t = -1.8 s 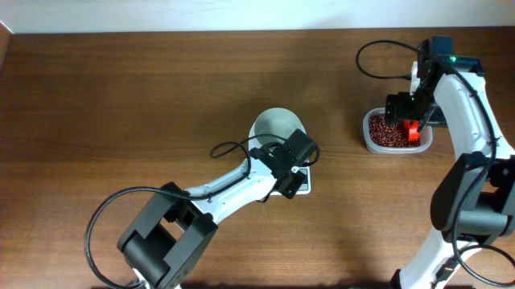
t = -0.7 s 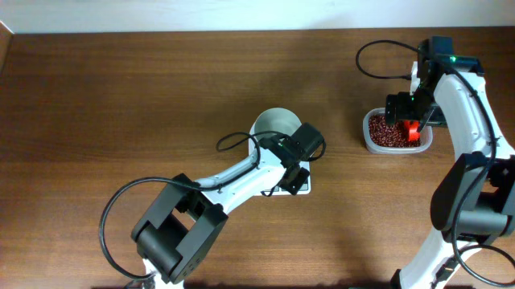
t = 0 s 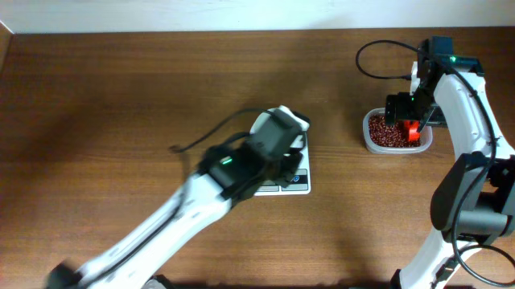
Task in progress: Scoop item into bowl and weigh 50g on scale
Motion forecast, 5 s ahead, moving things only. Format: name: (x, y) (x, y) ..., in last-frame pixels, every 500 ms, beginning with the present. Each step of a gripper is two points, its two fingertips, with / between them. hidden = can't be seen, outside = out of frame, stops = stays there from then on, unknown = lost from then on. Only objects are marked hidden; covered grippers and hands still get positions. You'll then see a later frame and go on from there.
robot's left gripper: (286, 154)/(286, 154) (126, 100)/(126, 100) (158, 127)/(158, 127) (281, 144)/(281, 144) (294, 161)/(294, 161) (288, 167)/(288, 167) (288, 177)/(288, 177) (286, 179)/(286, 179) (287, 173)/(287, 173) (287, 173)/(287, 173) (282, 181)/(282, 181)

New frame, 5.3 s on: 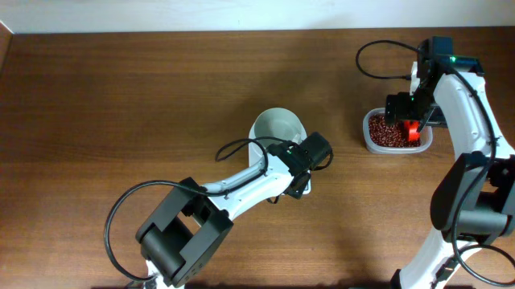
robot's left gripper: (283, 180)/(283, 180) (284, 178)/(284, 178) (286, 177)/(286, 177) (270, 132)/(270, 132) (133, 82)/(133, 82) (154, 138)/(154, 138) (246, 170)/(257, 171) (246, 173)/(276, 179) (240, 174)/(280, 182) stops

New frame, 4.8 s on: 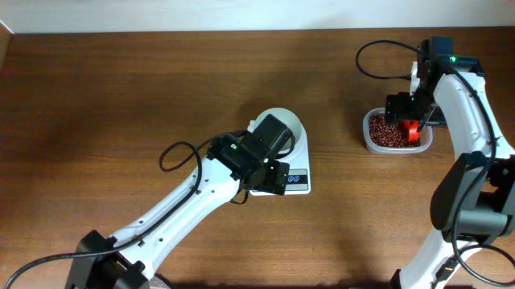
robot's right gripper: (391, 122)/(430, 124) (391, 122)/(430, 124) (391, 122)/(430, 124) (391, 117)/(430, 119) (398, 117)/(425, 118) (397, 126)/(426, 127) (408, 126)/(415, 126) (410, 127)/(413, 127) (414, 123)/(415, 123) (415, 124)/(416, 124) (404, 122)/(404, 122)

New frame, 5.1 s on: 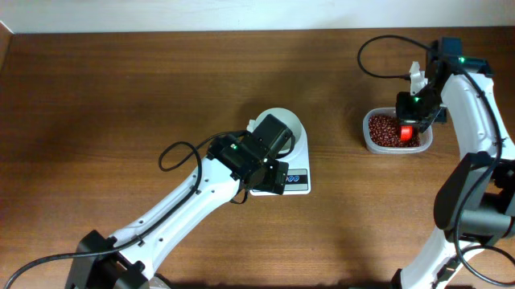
red measuring scoop: (407, 130) (406, 130) (404, 129) (404, 129) (407, 129) (407, 127) (415, 125) (423, 122) (430, 116) (401, 112) (351, 115)
robot's right gripper: (403, 122)/(404, 122) (400, 123)/(400, 123) (405, 128)/(405, 128) (404, 127)/(404, 127) (409, 128)/(410, 128) (412, 126)/(412, 126) (428, 127)/(428, 127) (440, 126)/(440, 126) (448, 122)/(448, 122) (417, 116)/(417, 116) (344, 114)/(344, 115)

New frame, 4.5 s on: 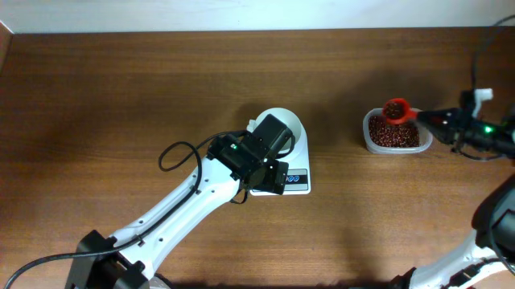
red measuring scoop: (401, 112) (351, 115) (302, 117) (299, 111) (291, 120) (289, 118) (287, 118) (285, 117) (286, 117) (293, 111) (355, 106)
robot's right gripper: (417, 116)/(417, 116) (344, 114)/(344, 115) (318, 115)/(319, 116) (312, 107)/(312, 107) (299, 118)/(300, 117) (298, 116)/(299, 115) (300, 111)/(300, 111) (291, 118)/(291, 117) (292, 118)/(293, 118) (291, 110)/(291, 109) (365, 102)/(366, 102)

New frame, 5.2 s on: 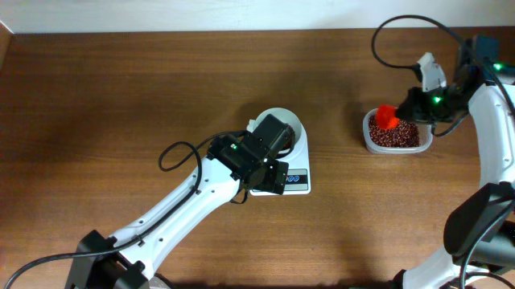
red measuring scoop: (391, 116) (394, 120) (396, 125) (400, 127) (405, 127) (407, 125) (408, 124) (408, 123) (408, 121) (407, 121) (397, 118)
robot's right gripper: (398, 114)/(398, 114) (415, 127)/(415, 127) (395, 124)/(395, 124) (402, 123)/(402, 123) (413, 127)/(413, 127) (421, 125)/(421, 125) (420, 126)/(420, 126) (424, 126)/(424, 126) (424, 123)/(424, 123) stops

